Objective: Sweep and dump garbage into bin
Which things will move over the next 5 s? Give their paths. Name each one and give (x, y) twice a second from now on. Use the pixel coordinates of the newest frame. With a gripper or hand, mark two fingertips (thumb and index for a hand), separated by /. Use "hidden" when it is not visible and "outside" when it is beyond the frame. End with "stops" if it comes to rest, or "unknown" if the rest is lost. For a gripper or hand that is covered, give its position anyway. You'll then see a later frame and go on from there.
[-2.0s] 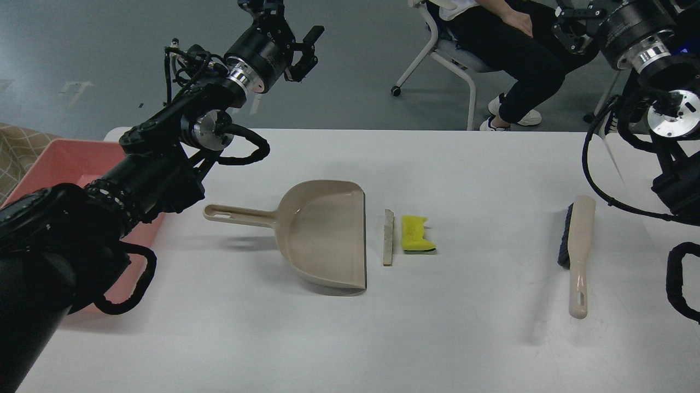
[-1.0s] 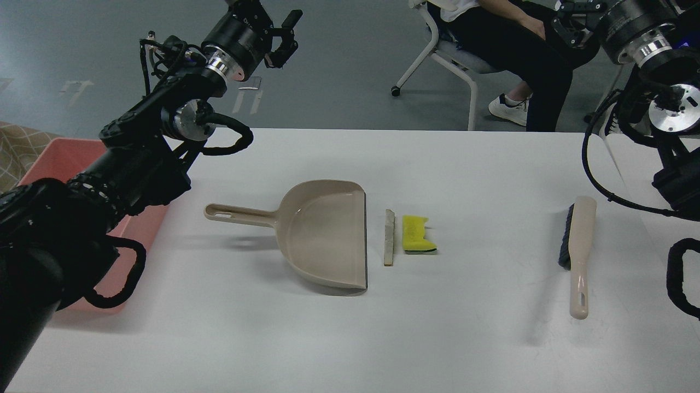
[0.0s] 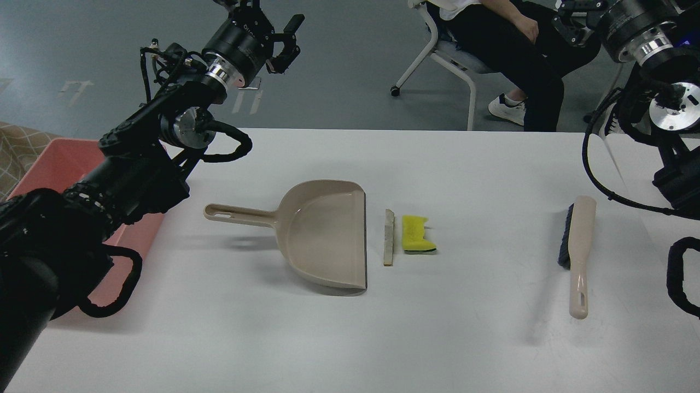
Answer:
robot's left gripper: outside/(298, 15) outside/(279, 45) (232, 41)/(253, 89) (190, 107)/(204, 149) (189, 164)/(194, 201) (195, 212)/(199, 248) (221, 209)/(229, 243) (217, 213)/(226, 248) (226, 201)/(235, 234) (232, 204)/(240, 235) (233, 196)/(242, 226)
robot's right gripper: outside outside outside outside outside outside outside/(582, 1) outside/(590, 2) outside/(586, 5) stops

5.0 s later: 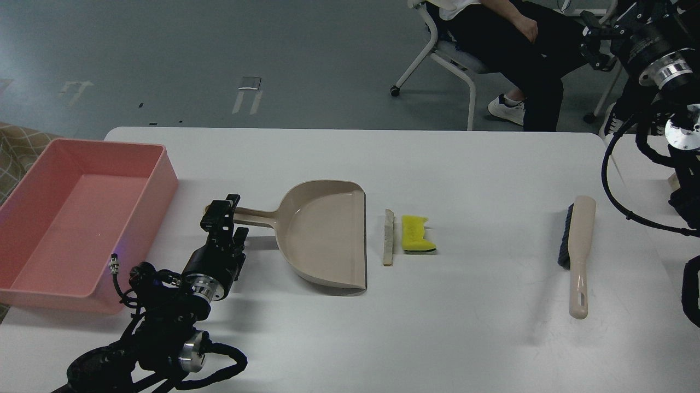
beige dustpan: (311, 233) (311, 233) (312, 230) (312, 230) (312, 230) (313, 220) (321, 196) (323, 184) (316, 192) (311, 204) (311, 235)
robot's left gripper: (233, 197)/(241, 227) (237, 191)/(243, 212) (240, 194)/(244, 212) (238, 197)/(242, 212) (238, 198)/(241, 211) (236, 200)/(239, 210) (236, 197)/(238, 205) (235, 185)/(236, 191) (233, 177)/(232, 182) (227, 182)/(226, 187) (229, 214)/(228, 219)
robot's right gripper: outside/(589, 9) outside/(589, 9) outside/(587, 10) outside/(587, 11) outside/(588, 10) outside/(589, 10) outside/(589, 10) outside/(590, 10) outside/(615, 4) outside/(631, 29) outside/(667, 41)

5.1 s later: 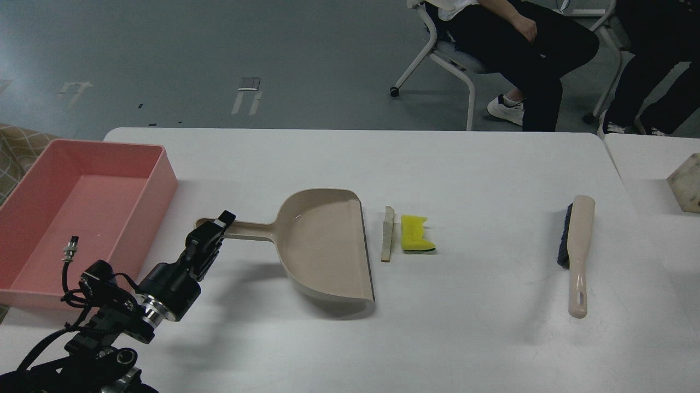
beige hand brush: (577, 249) (577, 249) (577, 249) (577, 249) (577, 249) (577, 249) (577, 249) (570, 246) (572, 227) (541, 221) (476, 232)
human hand on the right: outside outside (674, 11)/(681, 15) (651, 13)/(659, 18) stops
robot's right gripper: outside/(692, 31) (639, 46)/(673, 66) (637, 167)/(673, 183) (592, 242)/(626, 258) (558, 245)/(588, 262) (568, 252)/(598, 270) (562, 266)/(585, 281) (568, 274)/(568, 275) (574, 253)/(574, 253) (542, 246)/(542, 246) (480, 259)/(480, 259)

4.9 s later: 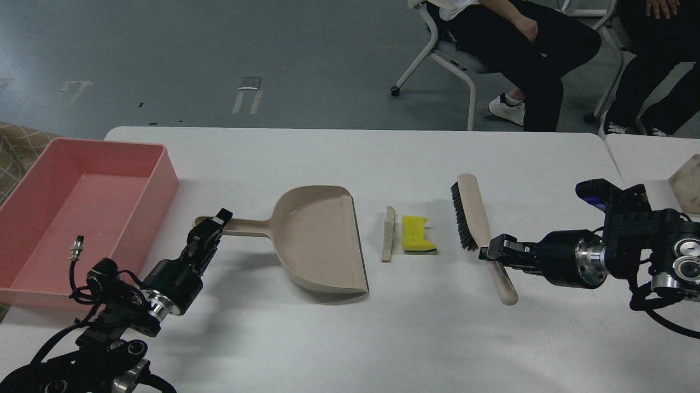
beige dustpan: (306, 237) (316, 237) (320, 235) (321, 233) (322, 236) (323, 234) (326, 233) (329, 232) (330, 229) (332, 225) (334, 224)
beige hand brush: (479, 231) (452, 239) (409, 240) (367, 234) (472, 176) (438, 190) (374, 208) (343, 214) (361, 200) (377, 185) (416, 157)
yellow sponge piece: (417, 235) (416, 235) (386, 230) (336, 229) (441, 170) (407, 184) (338, 203) (312, 213) (326, 203) (340, 198) (342, 198)
triangular bread slice: (388, 234) (388, 234) (367, 233) (310, 241) (314, 242) (316, 241) (318, 241) (322, 242) (322, 239) (325, 234) (327, 234)
human hand on the right: (646, 13)/(656, 17) (646, 13)/(656, 17) (646, 13)/(656, 17) (646, 13)/(656, 17) (646, 13)/(656, 17) (646, 13)/(656, 17) (646, 13)/(656, 17) (646, 13)/(656, 17) (646, 15)/(656, 20) (645, 21)/(654, 26) (647, 32)/(653, 38)
robot's left gripper: (226, 214)/(225, 219) (236, 215)/(235, 220) (240, 213)/(239, 218) (241, 211)/(241, 216) (241, 214)/(241, 219) (244, 212)/(244, 217) (245, 212)/(244, 217) (248, 212)/(247, 217) (248, 210)/(248, 215) stops
robot's right gripper: (485, 258)/(485, 258) (458, 265)/(458, 265) (414, 268)/(414, 268) (369, 265)/(369, 265) (473, 204)/(473, 204) (494, 213)/(494, 213) (387, 236)/(387, 236) (343, 243)/(343, 243) (369, 215)/(369, 215) (379, 209)/(379, 209) (408, 180)/(408, 180)

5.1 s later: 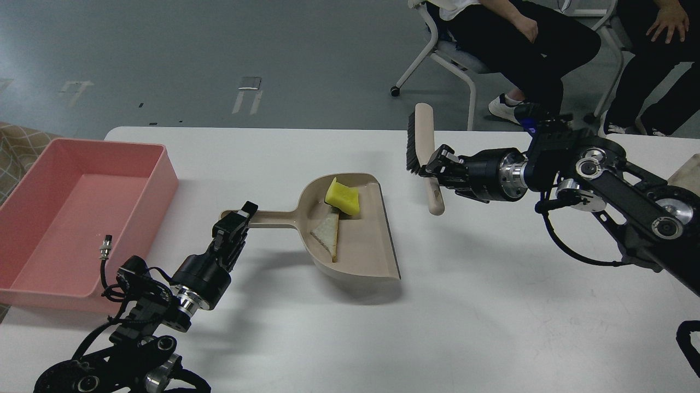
beige dustpan: (335, 224) (340, 218) (340, 213) (339, 212) (339, 212) (339, 212) (339, 212) (338, 210) (333, 202) (324, 189) (300, 148)
beige hand brush: (423, 152) (521, 167) (588, 216) (610, 243) (592, 244) (581, 248) (569, 264) (567, 270) stops
yellow sponge piece: (342, 198) (347, 190) (346, 184) (343, 183) (343, 183) (343, 183) (343, 183) (343, 181) (337, 174) (327, 161) (299, 118)
triangular bread slice: (327, 234) (334, 228) (334, 223) (332, 222) (332, 222) (332, 222) (332, 221) (332, 220) (327, 212) (317, 199) (292, 160)
human hand on the right: (647, 34)/(653, 40) (646, 49)/(650, 57) (652, 37)/(654, 45) (656, 21)/(658, 29) (653, 9)/(658, 16) (653, 3)/(659, 8) (656, 1)/(663, 7) outside outside outside outside
robot's left gripper: (252, 206)/(251, 212) (257, 200)/(256, 205) (257, 194)/(257, 199) (257, 194)/(257, 199) (256, 194)/(255, 199) (256, 194)/(256, 199) (255, 194)/(255, 199) (256, 191)/(256, 196) (251, 186)/(251, 191) (237, 174)/(237, 179) (204, 140)/(207, 147)
robot's right gripper: (421, 177)/(421, 177) (527, 195)/(527, 195) (597, 260)/(597, 260) (616, 270)/(616, 270) (583, 271)/(588, 273) (581, 268)/(598, 276) (579, 265)/(600, 275) (564, 163)/(600, 191) (579, 10)/(571, 66) outside/(529, 55) outside/(560, 41)

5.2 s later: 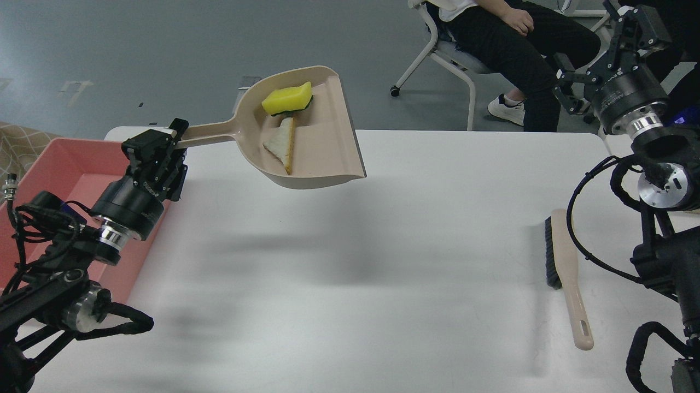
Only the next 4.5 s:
beige dustpan: (290, 130) (206, 105) (115, 120) (76, 150) (56, 181) (41, 202) (26, 200) (12, 198) (3, 176) (0, 115)
yellow sponge piece: (288, 99) (202, 76) (110, 94) (68, 126) (43, 157) (27, 179) (21, 177) (14, 175) (91, 190) (134, 195)
triangular bread slice: (281, 143) (199, 119) (112, 136) (71, 167) (44, 198) (26, 219) (14, 218) (3, 217) (83, 217) (130, 217)
human hand on the left: (533, 24)/(525, 35) (533, 25)/(525, 36) (533, 25)/(525, 36) (533, 25)/(525, 36) (533, 25)/(525, 36) (534, 25)/(525, 36) (535, 25)/(526, 36) (536, 25)/(527, 36) (525, 36)/(519, 49) (499, 58)/(495, 69)
robot's left gripper: (184, 125)/(187, 132) (97, 110)/(105, 118) outside outside outside outside outside outside outside outside
robot's right gripper: (610, 1)/(562, 50) (609, 5)/(561, 53) (595, 9)/(549, 57) (586, 13)/(541, 61) (587, 17)/(543, 64) (589, 23)/(544, 70) (590, 25)/(545, 71) (588, 28)/(544, 74) (591, 35)/(547, 80) (592, 34)/(547, 79)

